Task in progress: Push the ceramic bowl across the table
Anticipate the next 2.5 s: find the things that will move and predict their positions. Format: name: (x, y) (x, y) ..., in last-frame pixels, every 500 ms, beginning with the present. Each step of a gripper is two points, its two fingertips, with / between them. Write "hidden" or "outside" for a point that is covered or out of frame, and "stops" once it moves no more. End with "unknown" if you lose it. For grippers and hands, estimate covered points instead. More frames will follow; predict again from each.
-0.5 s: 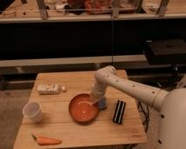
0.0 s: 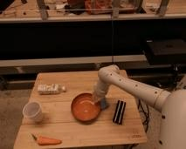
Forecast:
reddish-brown ceramic bowl: (86, 108) (89, 106) (91, 106) (93, 105) (93, 104) (94, 104)
small blue sponge: (104, 103) (105, 103) (107, 101) (109, 100) stops
robot's right gripper: (94, 100)/(94, 99) (97, 99)/(96, 98) (99, 98)/(98, 97) (100, 96)/(100, 96) (101, 96)/(100, 95) (101, 95)/(101, 94)

